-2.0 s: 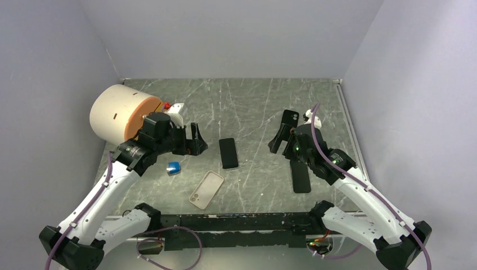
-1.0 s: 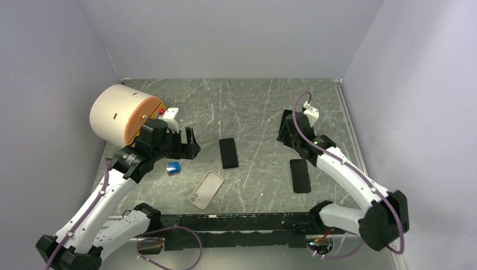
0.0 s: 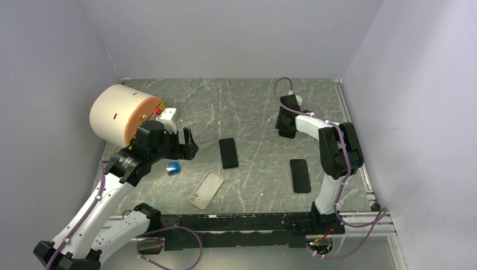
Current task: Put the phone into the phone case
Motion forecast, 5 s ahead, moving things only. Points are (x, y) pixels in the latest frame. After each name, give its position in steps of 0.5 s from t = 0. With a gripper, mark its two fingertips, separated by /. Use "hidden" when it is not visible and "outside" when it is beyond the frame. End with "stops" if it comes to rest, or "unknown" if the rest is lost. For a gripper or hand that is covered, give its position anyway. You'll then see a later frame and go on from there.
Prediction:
black phone case: (288, 124) (287, 124) (276, 139) (264, 155) (261, 161) stops
robot's left gripper: (177, 146)/(197, 147) (177, 146)/(197, 147) (176, 145)/(197, 147) (174, 144)/(195, 146) (174, 144)/(195, 146) (164, 143)/(186, 143) (154, 142)/(177, 141) stops
robot's right gripper: (279, 127)/(284, 129) (280, 130)/(280, 130) (267, 146)/(268, 146) (256, 166)/(256, 166) (253, 168)/(258, 168) (233, 154)/(251, 154) (224, 156)/(244, 154) (221, 157)/(241, 154) (221, 156)/(239, 152) (222, 155)/(237, 151) (226, 159)/(241, 155)

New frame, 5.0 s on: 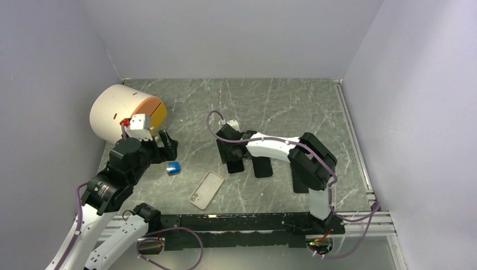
black phone case: (261, 161) (261, 161) (261, 161) (262, 162) (261, 161) (261, 161) (261, 161) (259, 161) (251, 163) (247, 165) (245, 166)
black phone with silver edge: (234, 157) (244, 157) (258, 159) (261, 160) (261, 160) (261, 160) (261, 160) (259, 161) (251, 162) (247, 164) (245, 165)
robot's left gripper: (154, 142)/(177, 141) (154, 143)/(177, 141) (154, 143)/(177, 141) (154, 143)/(177, 141) (155, 143)/(178, 141) (157, 143)/(179, 142) (157, 143)/(179, 142) (157, 143)/(179, 142) (157, 145)/(179, 143) (161, 148)/(183, 145) (162, 151)/(183, 147)
robot's right gripper: (226, 159)/(242, 155) (237, 156)/(253, 152) (258, 160)/(274, 157) (256, 161)/(272, 158) (255, 160)/(271, 158) (250, 156)/(270, 154) (252, 160)/(271, 157) (251, 159)/(268, 157) (242, 161)/(258, 158) (237, 163)/(254, 159) (234, 168)/(254, 163)

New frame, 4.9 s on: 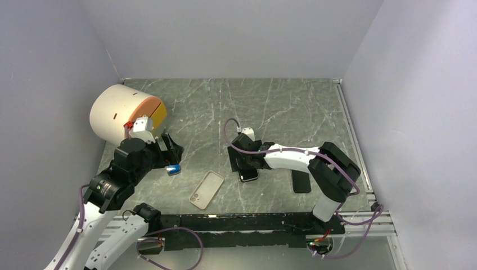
black phone case: (245, 166) (245, 167) (248, 170) (248, 168) (245, 163) (240, 160) (237, 157) (235, 156) (239, 161) stops
black phone with silver edge: (245, 165) (245, 166) (248, 169) (248, 167) (245, 162) (240, 159) (237, 156) (235, 156) (239, 161) stops
robot's left gripper: (161, 151)/(182, 147) (163, 151)/(184, 149) (171, 154)/(190, 150) (196, 163)/(210, 157) (212, 157)/(223, 150) (224, 157)/(234, 150) (233, 154)/(235, 152) (232, 153)/(232, 152) (235, 158)/(235, 157) stops
robot's right gripper: (234, 167)/(254, 162) (234, 170)/(253, 166) (237, 171)/(254, 168) (241, 172)/(258, 169) (237, 165)/(253, 162) (231, 162)/(247, 159) (229, 161)/(245, 157) (230, 156)/(248, 151) (242, 154)/(249, 151) (245, 152)/(245, 152) (242, 152)/(243, 151)

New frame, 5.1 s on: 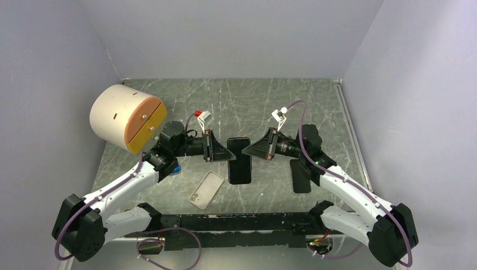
black phone case: (239, 160) (237, 150) (237, 144) (236, 146) (233, 156) (232, 158) (230, 155) (229, 151) stops
black phone with silver edge: (239, 160) (237, 150) (237, 144) (236, 146) (233, 156) (232, 158) (230, 155) (229, 151) stops
robot's left gripper: (236, 157)/(236, 157) (234, 158)/(236, 158) (233, 161)/(234, 161) (233, 161)/(233, 161) (231, 159)/(234, 159) (232, 158)/(233, 158) (230, 155)/(231, 154) (229, 150)/(229, 150) (228, 150)/(229, 150) (228, 150)/(229, 150) (224, 151)/(228, 150)
robot's right gripper: (242, 151)/(243, 151) (242, 139)/(242, 139) (243, 134)/(243, 135) (241, 135)/(241, 135) (237, 146)/(237, 146) (235, 147)/(237, 148) (235, 154)/(238, 155) (232, 162)/(234, 162) stops

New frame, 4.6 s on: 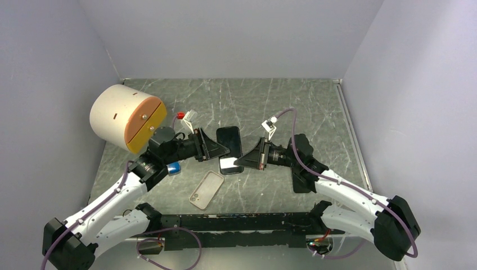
black phone case: (230, 151) (231, 151) (232, 151) (239, 144) (241, 134) (245, 130) (248, 132) stops
black phone with silver edge: (230, 151) (231, 151) (232, 151) (239, 144) (241, 134) (245, 130) (248, 132) stops
robot's left gripper: (226, 150)/(229, 150) (224, 151)/(228, 149) (224, 151)/(226, 150) (210, 149)/(225, 148) (193, 149)/(211, 154) (187, 154)/(205, 161) (186, 154)/(204, 160) (183, 152)/(202, 157) (153, 137)/(175, 140) (141, 141)/(163, 142) (136, 142)/(158, 143)
robot's right gripper: (234, 162)/(235, 162) (236, 162)/(236, 162) (236, 163)/(236, 163) (242, 158)/(243, 158) (245, 146)/(246, 147) (247, 137)/(248, 138) (252, 137)/(261, 141) (240, 141)/(250, 140) (215, 178)/(219, 168) (207, 178)/(206, 167) (206, 180)/(204, 172)

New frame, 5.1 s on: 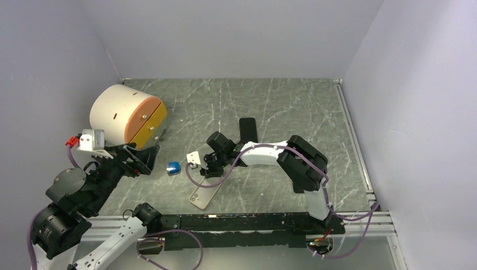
beige phone case: (206, 189) (200, 184) (214, 176) (228, 170) (234, 173) stops
robot's left gripper: (136, 142)/(158, 143) (144, 140)/(166, 140) (150, 139)/(171, 138) (163, 146)/(185, 142) (177, 153)/(198, 149) (183, 150)/(204, 151) (182, 146)/(203, 150) stops
robot's right gripper: (206, 178)/(205, 173) (208, 173)/(208, 173) (226, 172)/(226, 172) (241, 169)/(241, 169) (246, 180)/(247, 180) (244, 177)/(258, 178) (271, 158)/(292, 165) (291, 159)/(311, 166) (289, 161)/(310, 166) (288, 160)/(303, 163) (286, 159)/(302, 162)

